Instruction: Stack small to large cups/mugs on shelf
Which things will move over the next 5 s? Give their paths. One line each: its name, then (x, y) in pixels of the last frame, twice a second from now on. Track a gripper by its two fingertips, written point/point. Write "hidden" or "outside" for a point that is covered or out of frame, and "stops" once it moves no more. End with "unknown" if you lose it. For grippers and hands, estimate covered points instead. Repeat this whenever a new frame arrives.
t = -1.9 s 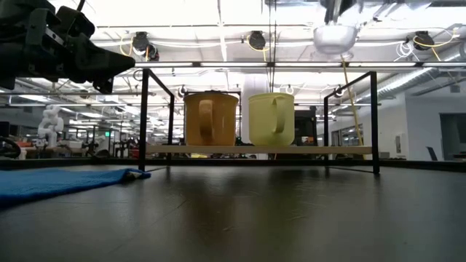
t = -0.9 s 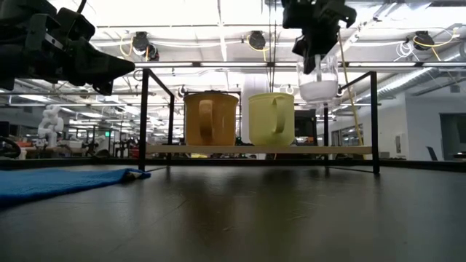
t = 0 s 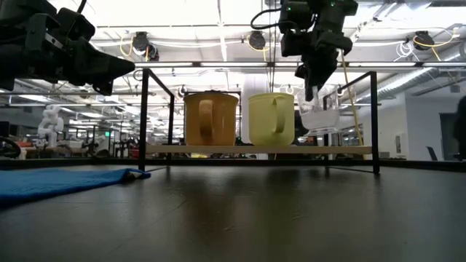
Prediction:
clear glass mug: (319, 110) (309, 111) (310, 116) (311, 121) (310, 123) (311, 123) (312, 123) stops
left gripper: (134, 65)/(133, 68) (134, 65)/(133, 68) (134, 64)/(133, 67) (135, 64)/(133, 67) (134, 66)/(133, 69) (134, 66)/(133, 69) (135, 60)/(133, 64) (135, 53)/(134, 56) (136, 46)/(135, 49) (134, 47)/(133, 51) (131, 47)/(130, 51)
right gripper: (307, 100)/(312, 99) (300, 100)/(306, 98) (302, 105)/(307, 104) (303, 110)/(308, 109) (303, 114)/(308, 112) (305, 116)/(310, 115) (317, 89)/(322, 89) (332, 56)/(336, 56) (346, 22)/(350, 23) (382, 30)/(385, 32) (404, 20)/(406, 22)

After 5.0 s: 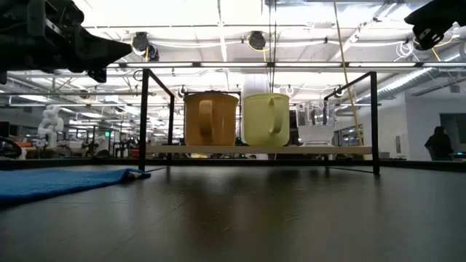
left gripper: (131, 47)/(130, 51) (122, 53)/(121, 56) (118, 43)/(117, 47) (114, 35)/(113, 39) stops
right gripper: (404, 20)/(406, 22) (409, 17)/(411, 20) (412, 13)/(415, 16) (415, 10)/(417, 14) stops

